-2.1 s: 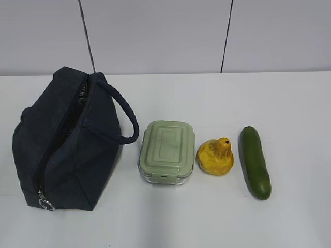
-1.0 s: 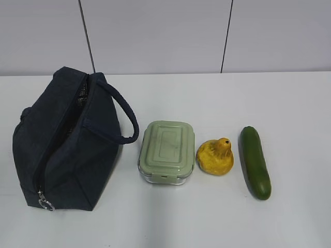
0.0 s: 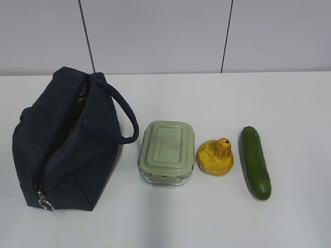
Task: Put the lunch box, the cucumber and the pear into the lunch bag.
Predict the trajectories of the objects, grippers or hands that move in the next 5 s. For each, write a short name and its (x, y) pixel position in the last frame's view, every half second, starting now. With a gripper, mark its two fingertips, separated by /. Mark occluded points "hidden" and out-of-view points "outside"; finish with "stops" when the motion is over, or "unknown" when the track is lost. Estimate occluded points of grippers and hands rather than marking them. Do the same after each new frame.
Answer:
robot's right gripper: outside outside outside outside (324, 199)/outside (280, 169)/(313, 165) (257, 167)/(288, 167) (248, 170)/(279, 171) (245, 172)/(275, 173) (243, 171)/(272, 172) (243, 168)/(272, 169)

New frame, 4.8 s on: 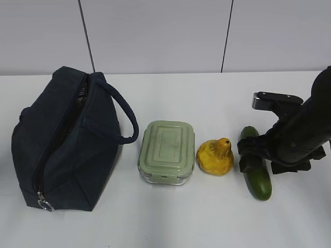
dark blue lunch bag: (69, 139) (69, 139) (69, 139) (69, 139) (69, 139) (69, 139) (69, 139) (70, 139) (74, 138) stops
green cucumber: (255, 163) (255, 163) (255, 163) (255, 162) (260, 155) (265, 140) (268, 125) (257, 114) (205, 98) (134, 76) (83, 73)
robot's left gripper: outside outside outside outside outside/(0, 131) (8, 140)/(25, 142) (26, 144)/(35, 145) (32, 143)/(32, 143) (37, 141)/(37, 141) (43, 141)/(43, 141) (43, 137)/(43, 137)
robot's right gripper: (243, 169)/(271, 170) (243, 170)/(271, 170) (242, 176)/(270, 177) (246, 178)/(263, 178) (251, 170)/(269, 170) (256, 157)/(274, 156) (258, 144)/(277, 143) (257, 131)/(275, 130) (199, 132)/(216, 131) (121, 91)/(141, 91) (68, 94)/(91, 96)

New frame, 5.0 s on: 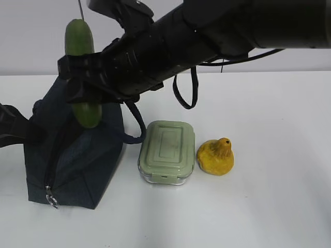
green cucumber: (83, 73) (74, 89) (78, 101) (95, 113) (101, 117) (99, 117) (96, 116) (92, 117) (88, 129) (79, 140) (75, 145)
robot's right gripper: (68, 94)/(91, 96) (52, 101)/(75, 103) (62, 120)/(83, 120) (87, 135)/(107, 132) (100, 143)/(119, 138) (96, 139)/(115, 134) (86, 135)/(105, 131) (77, 136)/(100, 129) (65, 128)/(94, 117) (62, 122)/(94, 111) (85, 91)/(117, 77)

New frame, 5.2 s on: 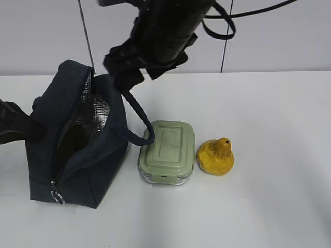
yellow pear: (215, 157) (215, 157) (215, 157) (215, 157) (215, 157) (217, 152) (219, 124) (152, 93) (90, 86) (90, 115) (93, 135)
robot's right gripper: (120, 87)/(149, 75) (194, 96)/(219, 83) (221, 143)/(243, 129) (206, 147)/(227, 137) (208, 158)/(228, 147) (222, 152)/(228, 148) (225, 117)/(233, 113) (159, 86)/(167, 82) (95, 81)/(104, 77) (88, 114)/(97, 110) (91, 133)/(106, 124)

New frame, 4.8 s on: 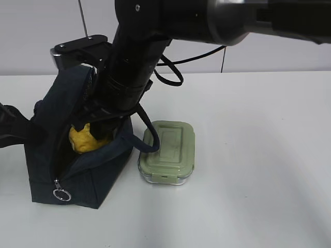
yellow pear: (90, 134) (99, 135) (94, 139) stops
robot's right gripper: (97, 132)/(105, 127) (80, 130)/(103, 117) (123, 102)/(143, 95) (176, 133)/(194, 132) (195, 123)/(211, 130) (193, 137)/(207, 147) (189, 138)/(205, 151) (188, 135)/(204, 148) (181, 138)/(197, 151) (181, 140)/(197, 153) (175, 147)/(191, 161)

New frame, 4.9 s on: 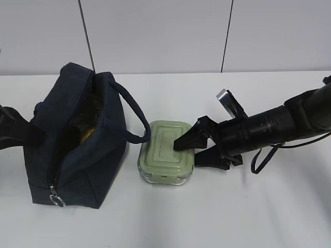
green-lidded lunch box: (167, 152) (166, 152) (165, 153) (164, 153) (176, 145) (187, 132) (183, 106) (142, 80) (96, 70) (92, 89) (105, 122)
robot's right gripper: (176, 147)/(192, 161) (173, 149)/(189, 162) (176, 151)/(186, 158) (177, 152)/(185, 158) (185, 144)/(193, 149) (197, 132)/(205, 138) (200, 102)/(206, 108) (169, 77)/(176, 84) (111, 61)/(122, 68) (115, 96)/(128, 99) (124, 122)/(138, 122)

